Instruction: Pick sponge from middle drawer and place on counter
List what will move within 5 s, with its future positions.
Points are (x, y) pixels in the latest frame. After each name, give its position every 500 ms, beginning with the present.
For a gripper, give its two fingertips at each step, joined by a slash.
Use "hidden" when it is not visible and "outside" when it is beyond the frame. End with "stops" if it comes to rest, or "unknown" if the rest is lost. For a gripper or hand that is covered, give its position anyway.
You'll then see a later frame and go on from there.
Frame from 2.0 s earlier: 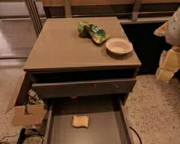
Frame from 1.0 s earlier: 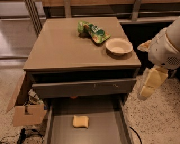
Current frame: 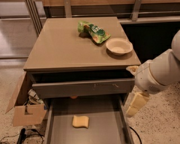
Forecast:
robot gripper: (127, 69)/(129, 116) (120, 76)/(121, 119) (113, 84)/(113, 123) (108, 90)/(107, 126) (107, 92)/(105, 127) (98, 96)/(96, 128) (90, 100)/(88, 130) (88, 104)/(85, 132) (85, 106)/(83, 133) (84, 107)/(82, 134) (84, 109)/(80, 134)

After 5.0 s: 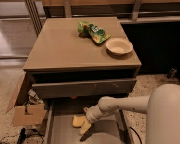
yellow sponge: (81, 122) (81, 122) (81, 122) (81, 120) (81, 120) (81, 119) (81, 120) (81, 126) (85, 129) (87, 129) (85, 122)
robot gripper: (84, 109)/(80, 134) (83, 112)/(79, 137) (84, 112)/(79, 136) (84, 112)/(79, 128) (84, 112)/(79, 126) (84, 112)/(79, 125) (84, 113)/(80, 125) (83, 118)/(80, 132) (86, 121)/(84, 136) (89, 121)/(86, 137) (86, 115)/(84, 130)

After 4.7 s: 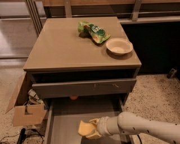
yellow sponge: (87, 129) (83, 119) (82, 110) (82, 101) (83, 91) (83, 82) (84, 72) (79, 64) (76, 54) (73, 47) (73, 46)
robot gripper: (89, 121)/(86, 137) (85, 112)/(83, 127) (84, 102)/(82, 117) (84, 93)/(82, 108) (85, 83)/(83, 99) (85, 73)/(84, 90) (86, 63)/(84, 81) (82, 54)/(80, 72) (79, 45)/(77, 62) (76, 38)/(74, 55) (76, 37)/(75, 54)

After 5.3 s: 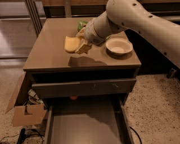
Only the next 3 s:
yellow sponge: (74, 44) (76, 46) (77, 48) (79, 50) (80, 52) (80, 51) (80, 50)
robot gripper: (76, 36)/(75, 52) (78, 38)/(77, 54) (80, 40)/(78, 55) (82, 42)/(79, 56) (82, 44)/(80, 58) (83, 43)/(80, 57) (83, 42)/(80, 57)

